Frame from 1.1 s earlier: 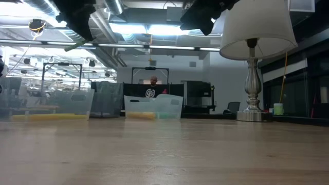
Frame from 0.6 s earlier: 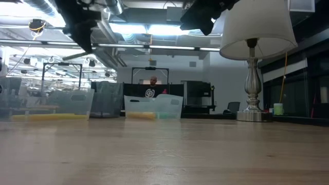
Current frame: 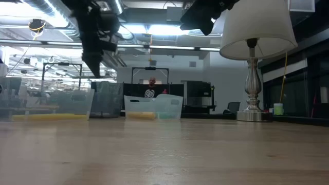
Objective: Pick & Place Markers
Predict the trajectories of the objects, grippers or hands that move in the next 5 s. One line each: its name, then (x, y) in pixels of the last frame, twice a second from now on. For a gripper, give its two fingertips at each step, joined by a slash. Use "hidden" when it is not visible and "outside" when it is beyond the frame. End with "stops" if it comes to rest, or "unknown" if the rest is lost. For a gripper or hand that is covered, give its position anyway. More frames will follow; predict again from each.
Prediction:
green marker: (93, 78) (100, 94) (99, 100) hidden hidden hidden hidden hidden hidden hidden hidden
robot's left gripper: (98, 78)/(98, 78) (103, 93)/(102, 93) (100, 94)/(99, 96) (99, 90)/(99, 91) (113, 65)/(115, 64) (123, 43)/(123, 40) (102, 39)/(100, 33) (88, 41)/(85, 34) (86, 41)/(83, 35) (83, 41)/(79, 35) (82, 42)/(77, 39)

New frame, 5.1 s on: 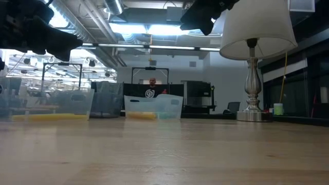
robot's right gripper: (181, 23)/(181, 30) (181, 23)/(181, 30) (181, 23)/(181, 30) (197, 25)/(196, 32) (222, 26)/(220, 32) (238, 39)/(235, 44) (249, 44)/(245, 49) (254, 52)/(250, 56) (257, 51)/(252, 56) (258, 51)/(253, 56) unknown

